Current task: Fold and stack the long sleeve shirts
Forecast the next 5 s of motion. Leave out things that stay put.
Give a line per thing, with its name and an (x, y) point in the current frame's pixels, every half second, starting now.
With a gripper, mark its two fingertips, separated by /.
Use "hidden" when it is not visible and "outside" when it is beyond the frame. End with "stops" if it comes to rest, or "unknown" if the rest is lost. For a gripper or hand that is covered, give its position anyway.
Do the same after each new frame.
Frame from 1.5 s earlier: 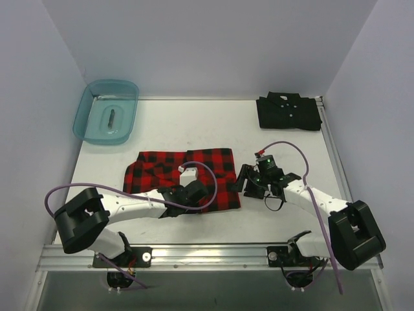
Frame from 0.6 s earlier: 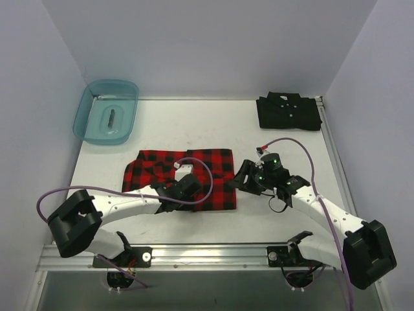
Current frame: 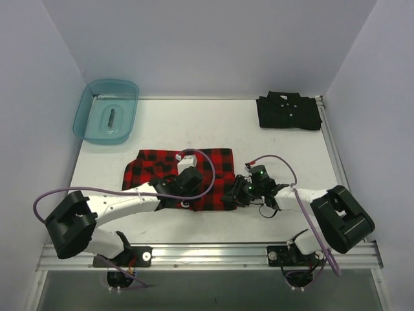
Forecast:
red and black plaid shirt: (182, 180) (182, 180) (182, 180) (182, 180) (182, 180) (181, 179) (183, 178) (200, 179) (217, 179) (228, 181) (233, 183)
robot's left gripper: (197, 195)/(199, 194) (186, 199)/(195, 198) (222, 186)/(241, 198) (229, 197)/(240, 209) (231, 203)/(231, 203) (227, 198)/(227, 198) (228, 201)/(228, 201) (227, 201)/(234, 204) (186, 173)/(204, 174) (171, 189)/(183, 186) (184, 195)/(188, 194)
robot's right gripper: (221, 199)/(225, 201) (225, 194)/(234, 198) (264, 182)/(285, 194) (276, 187)/(297, 202) (270, 189)/(289, 204) (242, 184)/(255, 200) (222, 176)/(230, 190) (224, 186)/(225, 188) (249, 176)/(252, 177) (263, 171)/(266, 172) (265, 165)/(269, 165)

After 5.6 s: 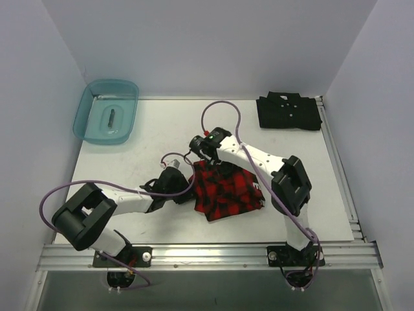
red and black plaid shirt: (228, 189) (223, 184) (222, 185) (222, 187) (220, 188) (219, 190) stops
robot's left gripper: (196, 196)/(197, 196) (188, 199)/(189, 199) (187, 200)/(188, 199) (187, 200)/(188, 199) (189, 199)/(190, 198) (190, 199)/(191, 198) (189, 199)/(190, 198) (180, 205)/(186, 199) (185, 203)/(191, 198) (192, 200)/(192, 200) (192, 199)/(192, 199)
robot's right gripper: (238, 171)/(242, 169) (225, 179)/(228, 177) (213, 190)/(221, 185) (208, 187)/(211, 185) (206, 189)/(209, 188) (206, 192)/(208, 191) (204, 194)/(207, 193) (205, 195)/(207, 194) (204, 196)/(207, 195) stops

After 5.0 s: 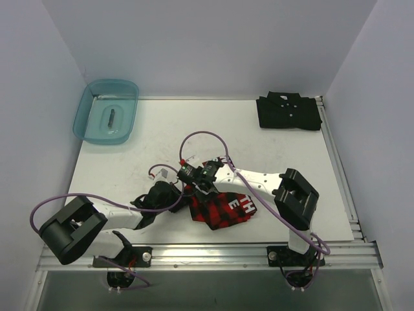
robot's left gripper: (192, 199)/(192, 199) (184, 193)/(191, 188) (202, 189)/(209, 187) (202, 202)/(204, 201) (214, 197)/(221, 196) (215, 225)/(219, 226) (209, 209)/(215, 210) (197, 162)/(201, 160) (194, 166)/(195, 165) (196, 159)/(202, 155) (196, 202)/(202, 199)
robot's right gripper: (206, 199)/(208, 197) (198, 197)/(212, 189) (232, 189)/(240, 190) (239, 204)/(243, 207) (238, 195)/(242, 197) (238, 215)/(243, 218) (239, 192)/(243, 194) (215, 145)/(219, 148) (219, 153)/(222, 156) (230, 149)/(233, 153) (233, 187)/(237, 190)

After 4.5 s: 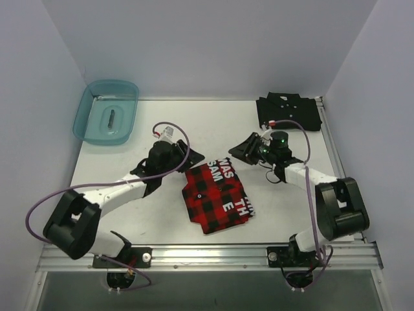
red and black plaid shirt: (217, 195) (219, 194) (219, 194) (217, 184) (217, 181) (217, 181) (214, 180) (206, 178) (196, 176) stops
robot's left gripper: (198, 160)/(204, 156) (195, 201)/(202, 199) (194, 204)/(205, 202) (192, 181)/(199, 180) (169, 152)/(188, 147) (190, 210)/(206, 202) (211, 208)/(221, 202) (188, 191)/(190, 190) (164, 171)/(176, 170) (172, 166)/(194, 174) (211, 201)/(222, 219)
robot's right gripper: (229, 151)/(232, 154) (234, 187)/(238, 190) (251, 198)/(257, 199) (225, 226)/(230, 226) (200, 190)/(211, 188) (245, 153)/(259, 155) (243, 155)/(255, 156) (239, 187)/(245, 188) (211, 201)/(224, 204) (239, 182)/(258, 190) (252, 191)/(271, 201)

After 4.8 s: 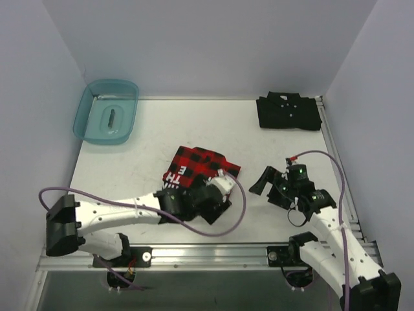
red and black plaid shirt: (199, 176) (199, 176) (199, 176) (198, 175) (197, 174) (198, 176) (201, 179) (233, 174) (290, 157) (286, 160) (261, 169)
robot's left gripper: (200, 191)/(216, 208) (217, 200)/(225, 216) (221, 202)/(222, 204) (217, 199)/(217, 199) (217, 199)/(217, 199) (220, 197)/(220, 197) (221, 194)/(230, 199) (164, 147)/(183, 146) (133, 170)/(151, 167) stops
robot's right gripper: (249, 189)/(268, 200) (256, 194)/(275, 205) (261, 193)/(279, 206) (246, 184)/(260, 199) (218, 176)/(228, 191) (211, 174)/(218, 188) (219, 184)/(220, 186) (236, 171)/(238, 173) (296, 134)/(300, 134) (267, 166)/(269, 164) (235, 176)/(240, 171)

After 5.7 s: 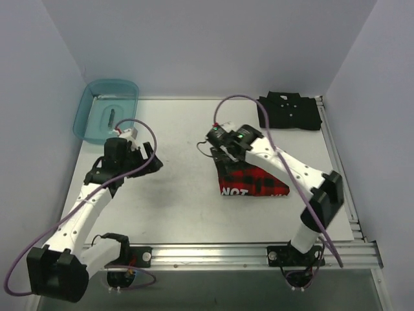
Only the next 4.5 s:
red and black plaid shirt: (254, 171) (254, 171) (248, 176) (237, 184) (235, 185) stops
robot's left gripper: (145, 168)/(162, 164) (210, 180)/(225, 179) (221, 194)/(221, 194) (207, 202)/(207, 202) (182, 179)/(189, 175) (197, 178)/(201, 176) (201, 178)/(202, 177) (195, 182)/(199, 180) (194, 180)/(197, 178) (199, 177)/(199, 177)
robot's right gripper: (227, 174)/(246, 167) (262, 176)/(282, 179) (253, 181)/(270, 185) (235, 171)/(250, 173) (222, 163)/(236, 164) (204, 161)/(217, 161) (204, 166)/(212, 166) (206, 167)/(208, 167) (203, 163)/(205, 163) (201, 165)/(203, 165)

